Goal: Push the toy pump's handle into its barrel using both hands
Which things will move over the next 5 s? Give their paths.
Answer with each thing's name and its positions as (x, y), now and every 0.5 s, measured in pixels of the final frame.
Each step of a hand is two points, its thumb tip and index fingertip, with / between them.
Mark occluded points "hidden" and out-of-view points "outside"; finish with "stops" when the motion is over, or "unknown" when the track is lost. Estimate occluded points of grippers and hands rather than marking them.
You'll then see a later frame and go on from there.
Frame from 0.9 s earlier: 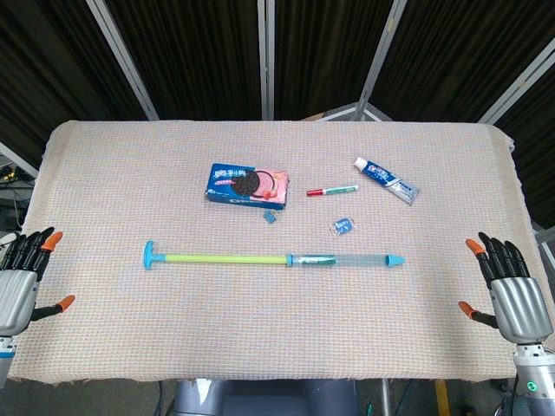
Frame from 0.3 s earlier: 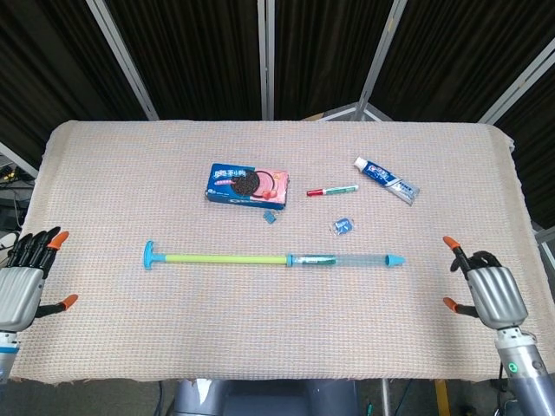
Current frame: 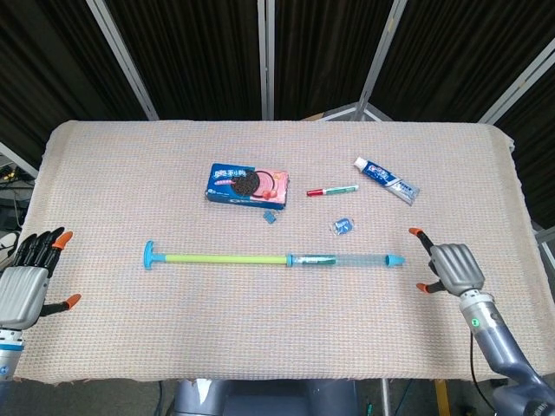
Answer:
left hand: (80, 296)/(72, 232) (79, 293)/(70, 231) (77, 292)/(70, 230) (79, 293)/(72, 231) (96, 285)/(94, 225) (132, 270)/(137, 240) (153, 266)/(158, 246) (157, 264)/(162, 251) (160, 265)/(164, 254) (163, 261)/(165, 252) (179, 259)/(183, 250)
right hand: (417, 285)/(409, 230) (380, 271)/(376, 249) (369, 272)/(365, 252) (364, 269)/(361, 255) (363, 269)/(361, 256) (364, 270)/(362, 258) (363, 270)/(361, 258) (363, 269)/(361, 257) (366, 268)/(364, 256) (362, 267)/(359, 255) (346, 266)/(344, 254)

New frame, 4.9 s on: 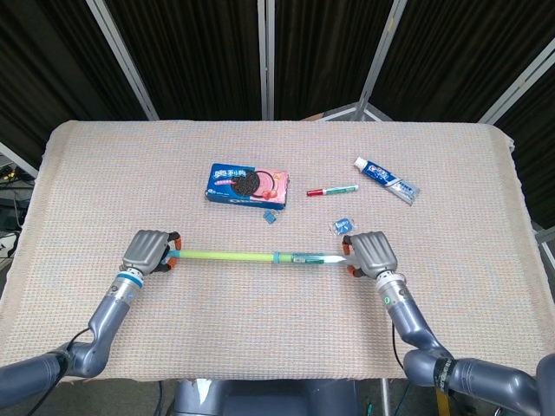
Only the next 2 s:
left hand: (175, 259)/(179, 250) (196, 259)/(199, 250) (206, 260)/(208, 251) (209, 261)/(212, 243) (191, 263)/(196, 208)
right hand: (349, 266)/(347, 254) (334, 266)/(332, 255) (325, 268)/(323, 256) (321, 269)/(317, 249) (336, 271)/(323, 218)

